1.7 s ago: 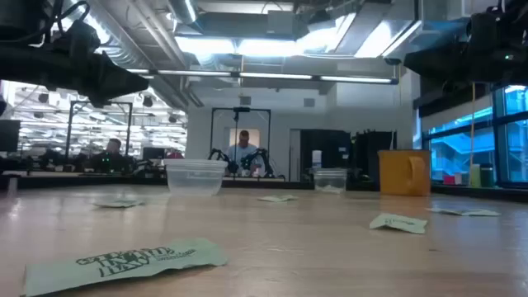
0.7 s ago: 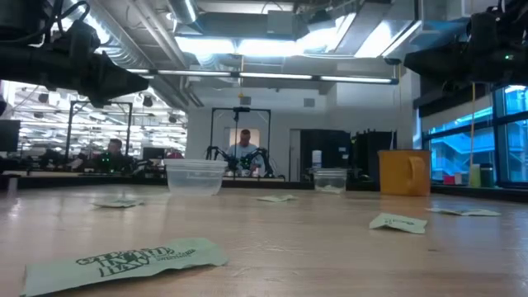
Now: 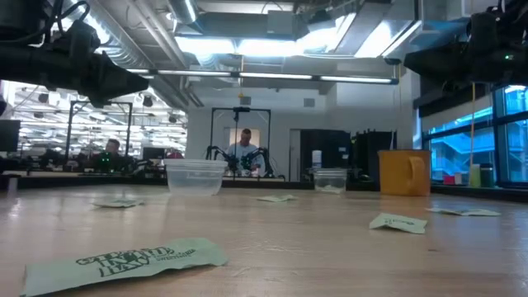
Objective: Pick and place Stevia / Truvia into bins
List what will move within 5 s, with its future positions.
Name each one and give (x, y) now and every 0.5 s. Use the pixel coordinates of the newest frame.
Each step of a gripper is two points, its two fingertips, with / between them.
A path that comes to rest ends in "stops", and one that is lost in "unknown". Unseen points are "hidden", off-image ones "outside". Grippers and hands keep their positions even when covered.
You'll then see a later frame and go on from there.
robot's left gripper: (149, 86)/(149, 84) (149, 86)/(149, 84) (149, 86)/(149, 84) (149, 85)/(149, 82) (149, 86)/(150, 73) (161, 23)/(155, 4) (140, 84)/(133, 65) (123, 159)/(118, 150) (124, 198)/(112, 200) (131, 197)/(121, 198) (124, 198)/(116, 199)
robot's right gripper: (403, 62)/(402, 66) (403, 62)/(402, 66) (402, 63)/(402, 68) (402, 63)/(402, 69) (402, 63)/(401, 69) (402, 63)/(401, 69) (401, 68)/(400, 74) (399, 86)/(399, 90) stops

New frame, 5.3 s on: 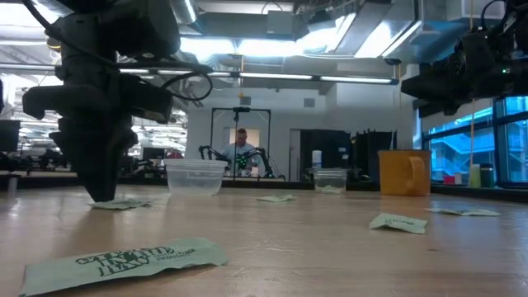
green sweetener packet: (120, 204) (120, 204) (120, 204) (134, 204) (136, 203) (141, 197) (160, 170) (179, 143) (194, 126) (193, 150) (191, 174)
robot's left gripper: (104, 200)/(98, 201) (143, 189)/(143, 186) (142, 196)/(135, 197) (137, 214)/(131, 215) (141, 213)/(137, 214) (139, 213)/(137, 214) (141, 195)/(140, 195) (175, 137)/(175, 136) (196, 128)/(197, 128) (191, 162)/(193, 162) (190, 168)/(193, 169)

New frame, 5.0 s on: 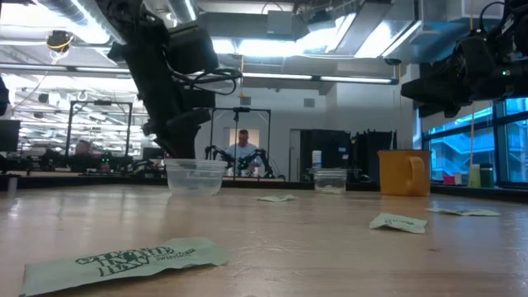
green sweetener packet: (191, 174) (192, 186) stops
robot's left gripper: (190, 168)/(193, 169) (197, 136)/(202, 135) (176, 57)/(168, 47) (85, 51)/(61, 35) outside outside outside outside outside outside (150, 104)/(147, 103)

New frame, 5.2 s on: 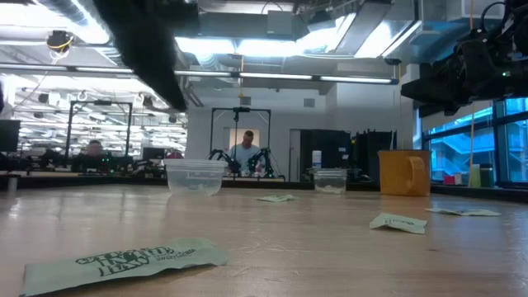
green sweetener packet: (176, 111) (200, 142) (198, 157) (196, 171) (195, 183) stops
robot's left gripper: (183, 109)/(184, 109) (204, 140)/(204, 140) (203, 162)/(204, 164) (205, 150)/(208, 152) (108, 100)/(97, 91) outside outside outside outside outside outside

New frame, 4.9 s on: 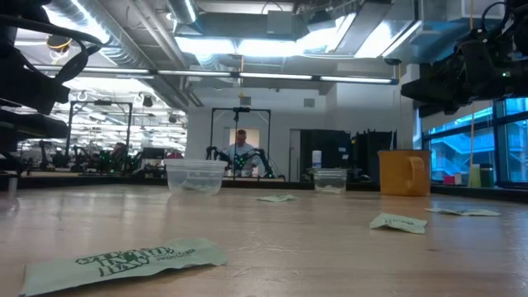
green sweetener packet: hidden hidden hidden hidden hidden (99, 126) (140, 132) (195, 143) (195, 159) (197, 159) (195, 168)
robot's left gripper: outside outside outside outside outside (0, 149)/outside (172, 116)/(172, 116) (192, 143)/(192, 143) (193, 155)/(194, 155) stops

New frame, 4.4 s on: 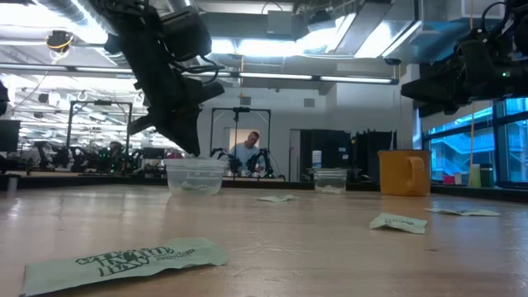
green sweetener packet: (197, 158) (196, 166) (194, 175) (193, 182) (193, 182) (193, 182) (193, 182) (193, 182) (193, 182) hidden hidden
robot's left gripper: (196, 154)/(197, 154) (196, 154)/(196, 154) (193, 154)/(199, 153) (207, 132)/(213, 129) (237, 61)/(241, 54) (240, 54)/(244, 39) (238, 8)/outside (242, 44)/(225, 22) (218, 176)/(187, 162) (212, 201)/(182, 194) (206, 212)/(176, 209)

